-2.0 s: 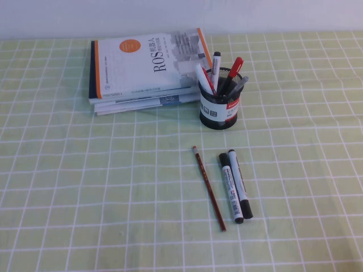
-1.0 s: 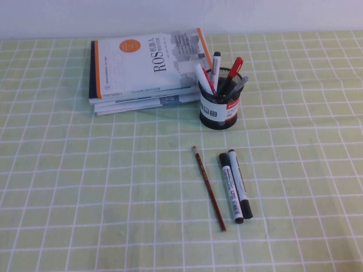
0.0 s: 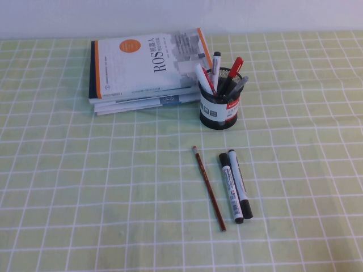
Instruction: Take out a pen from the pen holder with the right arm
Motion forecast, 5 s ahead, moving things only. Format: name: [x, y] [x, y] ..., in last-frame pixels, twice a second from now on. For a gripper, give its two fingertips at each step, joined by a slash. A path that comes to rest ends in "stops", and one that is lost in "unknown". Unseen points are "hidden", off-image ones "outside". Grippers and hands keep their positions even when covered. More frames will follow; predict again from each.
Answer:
black robot gripper: outside outside outside outside outside [287, 137]/[313, 129] [263, 109]/[290, 103] [244, 102]/[270, 94] [234, 83]/[259, 77] [230, 77]/[254, 71] [231, 78]/[247, 74]

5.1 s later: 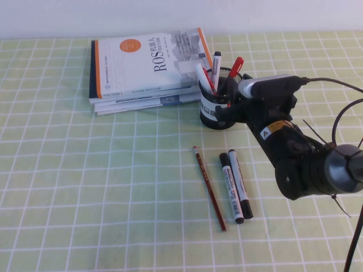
grey pen: [229, 97] [228, 94] [228, 84] [240, 76] [259, 114] [258, 189] [227, 198] [222, 193] [219, 190] stops
black robot gripper: [231, 78]/[246, 74] [237, 71]/[245, 69] [239, 54]/[248, 52] [251, 42]/[258, 39] [264, 78]/[271, 75] [253, 148]/[262, 147] [215, 162]/[225, 160] [208, 159]/[218, 156] [203, 153]/[218, 152] [199, 147]/[222, 149] [221, 156]/[248, 159]

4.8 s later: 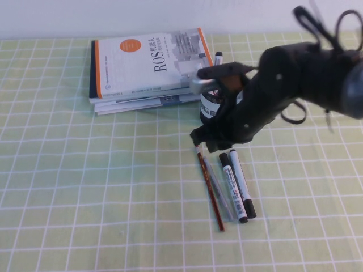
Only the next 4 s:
black robot gripper: [197, 143]/[225, 147] [258, 175]/[281, 176] [319, 207]/[337, 204] outside outside outside outside outside outside

